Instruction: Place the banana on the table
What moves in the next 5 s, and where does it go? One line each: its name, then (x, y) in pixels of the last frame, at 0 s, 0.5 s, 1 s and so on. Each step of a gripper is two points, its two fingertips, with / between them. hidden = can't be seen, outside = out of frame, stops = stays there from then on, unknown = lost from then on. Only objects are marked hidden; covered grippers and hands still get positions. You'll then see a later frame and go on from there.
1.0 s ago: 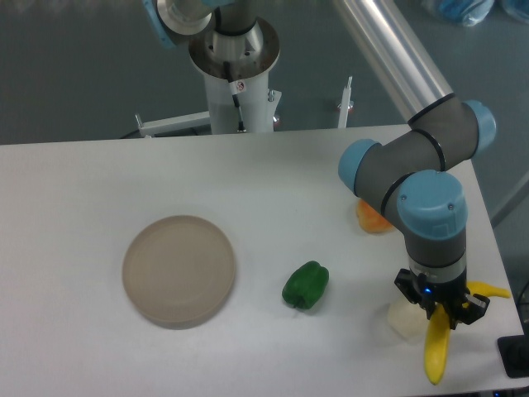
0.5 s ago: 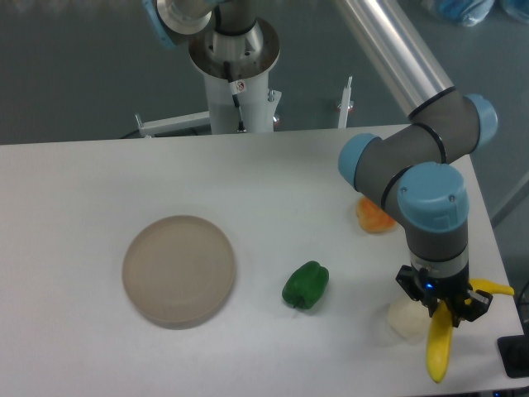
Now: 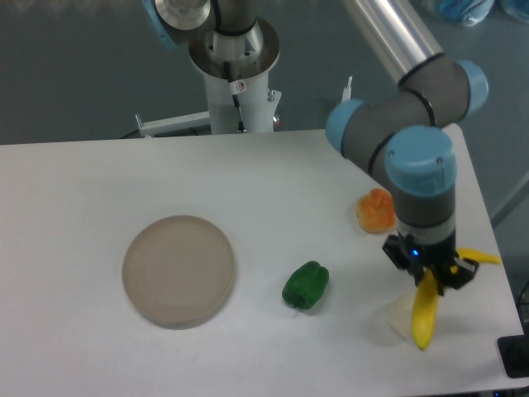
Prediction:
yellow banana: (439, 286) (406, 221) (374, 175) (344, 187) (315, 199) (298, 210) (296, 211) (293, 213) stops
gripper: (439, 294)/(430, 291) (402, 224)/(394, 221) (373, 177)/(366, 174) (323, 177)/(316, 175) (301, 198)/(294, 197) (295, 210)/(288, 209) (293, 211)/(287, 209) (289, 213)/(282, 211) (290, 212)/(283, 209) (292, 213)/(282, 209) (302, 217)/(277, 207)

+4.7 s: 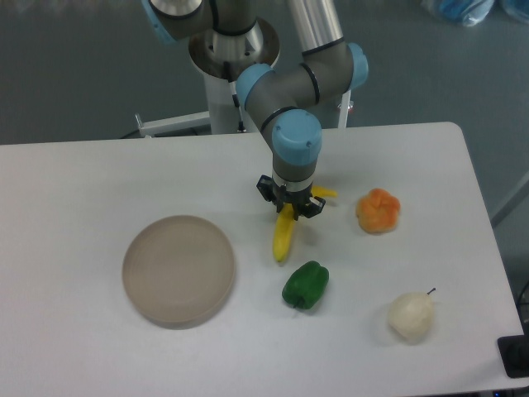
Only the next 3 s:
gripper: (296, 215)/(281, 209) (308, 218)/(276, 205) (360, 229)/(315, 217) (452, 240)/(401, 228) (522, 230)/(470, 212) outside/(480, 211) (525, 236)/(475, 215)

